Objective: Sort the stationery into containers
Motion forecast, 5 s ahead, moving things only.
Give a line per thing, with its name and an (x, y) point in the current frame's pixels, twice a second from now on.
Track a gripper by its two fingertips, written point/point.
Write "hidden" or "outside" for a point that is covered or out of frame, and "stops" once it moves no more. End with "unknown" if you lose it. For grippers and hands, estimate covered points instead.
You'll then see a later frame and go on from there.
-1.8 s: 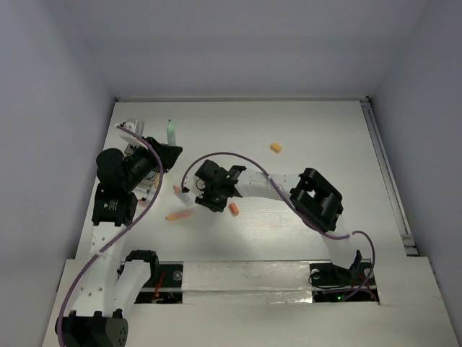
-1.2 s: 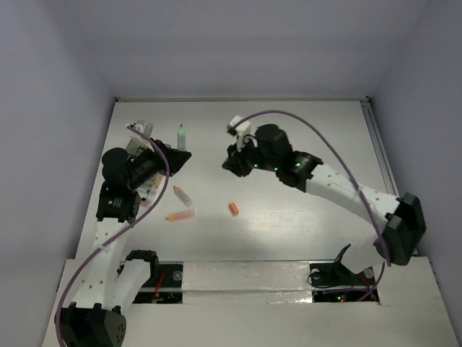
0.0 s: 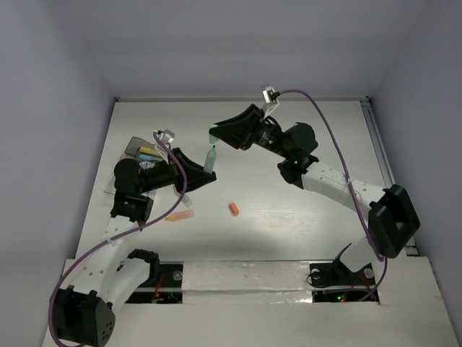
green highlighter: (210, 160) (209, 160) (208, 160) (208, 161) (210, 159) (211, 159) (210, 160) (211, 160) (213, 160) (214, 160) (206, 149)
green cap: (214, 134) (214, 137) (213, 139) (211, 138) (210, 136) (209, 135) (212, 137) (214, 141) (216, 145) (212, 146) (199, 137)
left gripper: (216, 178)/(214, 173) (215, 177)/(213, 172) (214, 177)/(213, 172) (215, 178)/(213, 173) (217, 177)/(215, 171) (221, 176)/(219, 170) (219, 178)/(218, 172) (220, 179)/(218, 173) (222, 180)/(220, 173) (225, 181)/(223, 174) (222, 167)/(220, 160)
right gripper: (209, 132)/(214, 126) (210, 135)/(215, 129) (210, 137)/(214, 131) (208, 137)/(212, 131) (208, 134)/(212, 128) (206, 133)/(211, 127) (211, 135)/(215, 128) (212, 140)/(217, 134) (213, 146)/(218, 138) (209, 151)/(217, 143) (221, 181)/(221, 169)

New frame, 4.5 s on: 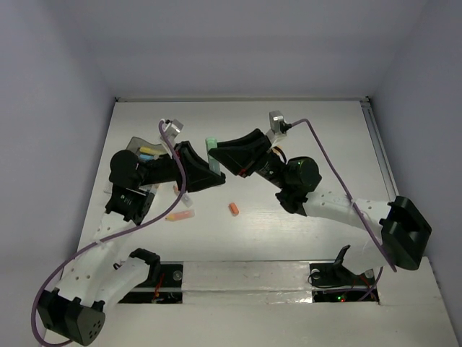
green highlighter: (214, 160) (206, 148) (196, 124) hidden hidden hidden hidden hidden hidden hidden hidden
green cap: (212, 146) (198, 136) (187, 114) hidden hidden hidden hidden hidden hidden hidden hidden
grey highlighter with orange tip: (183, 196) (183, 196) (183, 196) (183, 196) (183, 196) (183, 196) (183, 196) (183, 196) (183, 195) (190, 190) (216, 167)
left gripper: (225, 181)/(223, 174) (222, 165)/(219, 159) (212, 134)/(209, 131) (170, 143)/(167, 142) (158, 147)/(153, 147) (161, 139)/(147, 136) (178, 130)/(146, 124) (185, 141)/(155, 135) (184, 152)/(159, 147) (183, 151)/(157, 147) (188, 153)/(164, 149)
right gripper: (209, 152)/(217, 144) (222, 183)/(221, 171) (250, 197)/(258, 180) (250, 200)/(266, 187) (248, 204)/(267, 190) (246, 201)/(262, 190) (223, 201)/(236, 188) (195, 200)/(207, 190) (182, 197)/(192, 191) (190, 193)/(197, 189) (213, 167)/(219, 167)

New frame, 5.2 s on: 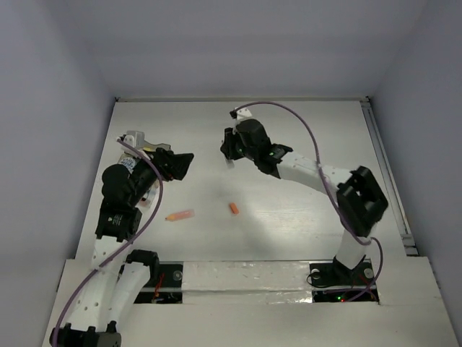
grey highlighter with orange tip: (227, 154) (224, 147) (224, 151) (221, 154) (211, 149) (195, 145) (192, 152) (192, 152) (192, 152) (192, 152) (199, 155)
orange cap: (234, 209) (234, 209) (234, 209) (234, 209) (234, 209) (234, 209) hidden (234, 208) (231, 202) hidden (232, 199)
left gripper: (193, 155)/(171, 150) (226, 172)/(194, 156) (231, 165)/(202, 150) (227, 163)/(211, 154) (217, 155)/(210, 151) (201, 151)/(197, 149) (198, 158)/(194, 155) (198, 158)/(194, 155) (198, 158)/(194, 155) (198, 158)/(194, 155) (204, 161)/(201, 159)
right gripper: (222, 150)/(227, 153) (219, 142)/(224, 143) (218, 146)/(223, 146) (218, 151)/(224, 149) (223, 174)/(235, 165) (229, 228)/(235, 205) (218, 226)/(228, 205) (225, 216)/(240, 214) (224, 210)/(237, 207) (228, 206)/(235, 205) (227, 201)/(235, 202)

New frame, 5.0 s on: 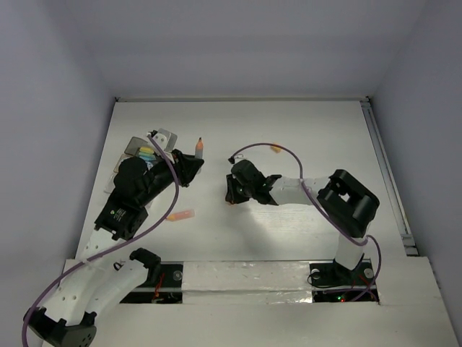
grey highlighter with orange tip: (199, 155) (215, 158) (219, 165) (219, 166) (218, 165) (217, 163) (217, 163) (217, 163) (216, 162) (216, 161) (217, 158)
orange cap: (232, 199) (232, 145) (230, 129) (223, 130) (222, 134) (220, 137) (218, 137) (218, 136) (216, 138) (217, 139) (221, 139)
left gripper: (204, 161)/(201, 159) (219, 166)/(216, 163) (223, 173)/(219, 169) (223, 174)/(219, 170) (222, 172)/(219, 168) (222, 170)/(218, 167) (222, 170)/(218, 166) (221, 170)/(218, 167) (220, 170)/(217, 166) (220, 168)/(217, 165) (220, 165)/(217, 162)
right gripper: (227, 201)/(235, 202) (229, 145)/(235, 142) (226, 131)/(233, 125) (219, 132)/(226, 125) (219, 136)/(225, 128) (217, 138)/(223, 131) (215, 139)/(221, 131) (215, 137)/(221, 130) (214, 139)/(220, 132) (215, 140)/(221, 133) (219, 139)/(225, 132)

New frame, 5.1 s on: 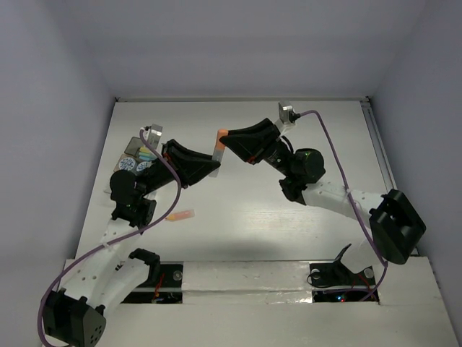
grey highlighter with orange tip: (217, 158) (224, 157) (228, 159) (232, 161) (235, 159) (236, 152) (231, 137) (205, 122) (162, 133) hidden hidden
orange cap: (222, 139) (227, 139) (229, 141) (234, 144) (241, 142) (245, 140) (246, 132) (214, 111) (163, 121) hidden hidden
left gripper: (220, 164)/(217, 161) (227, 164)/(223, 161) (231, 166)/(228, 163) (235, 168)/(232, 165) (238, 165)/(235, 162) (236, 156)/(234, 152) (228, 137)/(226, 133) (204, 123)/(201, 120) (159, 138)/(156, 135) (149, 150)/(145, 150) (148, 151)/(143, 150)
right gripper: (219, 139)/(226, 132) (225, 139)/(231, 133) (227, 141)/(233, 135) (232, 144)/(239, 139) (238, 142)/(244, 139) (240, 145)/(246, 142) (239, 169)/(245, 163) (236, 209)/(244, 199) (249, 206)/(259, 196) (250, 209)/(260, 198) (249, 212)/(259, 201)

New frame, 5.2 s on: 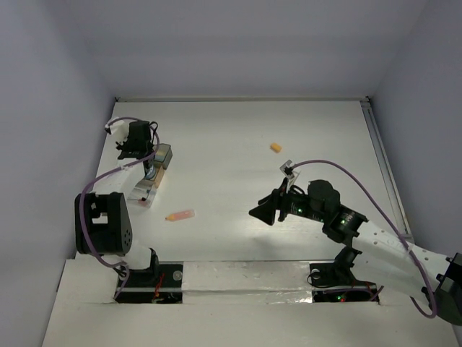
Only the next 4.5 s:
pink highlighter with yellow-orange tip: (180, 215) (180, 215) (180, 215) (180, 215) (182, 216) (200, 217) (215, 218) (223, 218) stops
left gripper: (148, 152)/(142, 150) (160, 141)/(142, 133) (174, 118)/(151, 98) (179, 125)/(151, 117) (186, 151)/(159, 140) (183, 155)/(156, 144) (183, 159)/(156, 149) (191, 163)/(167, 154) stops
right gripper: (249, 213)/(258, 202) (247, 214)/(258, 203) (239, 216)/(252, 204) (206, 211)/(222, 207) (174, 212)/(195, 222) (173, 211)/(193, 220) (178, 208)/(197, 217) (208, 196)/(226, 208) (207, 216)/(229, 223) (212, 218)/(226, 221)

